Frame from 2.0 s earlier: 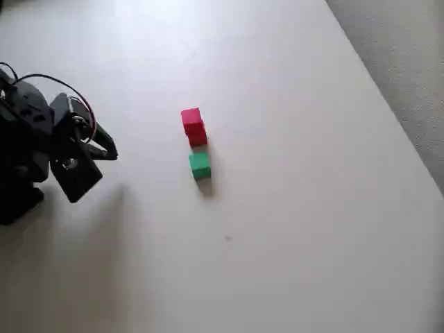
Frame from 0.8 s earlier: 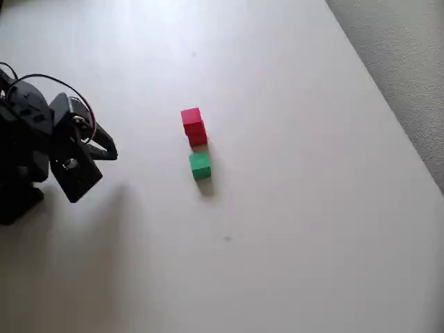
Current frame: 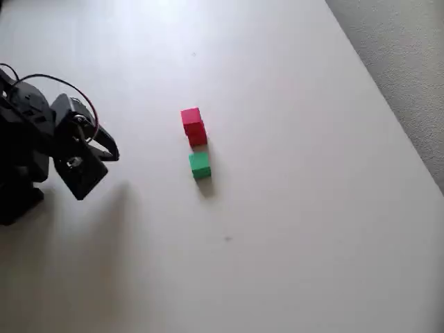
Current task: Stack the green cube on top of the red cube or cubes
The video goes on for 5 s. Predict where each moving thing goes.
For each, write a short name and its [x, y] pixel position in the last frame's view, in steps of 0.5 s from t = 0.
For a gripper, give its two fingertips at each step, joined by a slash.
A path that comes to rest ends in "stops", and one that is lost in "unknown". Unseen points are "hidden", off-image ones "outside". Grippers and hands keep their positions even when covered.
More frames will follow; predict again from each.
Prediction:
green cube: [200, 166] [200, 166] [200, 166] [200, 166] [196, 155] [192, 142] hidden hidden [184, 101] [185, 102] [187, 105]
black gripper: [119, 157]/[117, 160] [140, 132]/[127, 147] [193, 127]/[167, 149] [215, 149]/[185, 164] [211, 147]/[187, 158] [203, 138]/[185, 145] [199, 98]/[181, 103] [198, 94]/[179, 98] [194, 99]/[176, 104] [196, 102]/[177, 106] [198, 104]/[179, 109]

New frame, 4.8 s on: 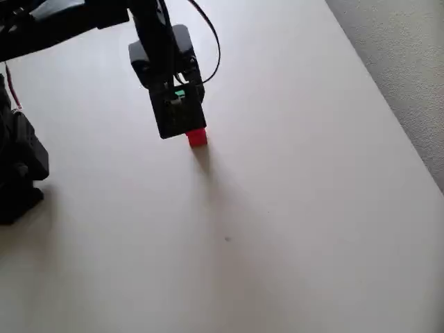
black gripper: [197, 103]/[178, 108] [198, 106]/[180, 111] [201, 107]/[182, 112] [207, 103]/[182, 112] [200, 90]/[174, 102] [156, 31]/[126, 46] [83, 61]/[81, 65] [107, 119]/[105, 122] [120, 155]/[119, 157] stops

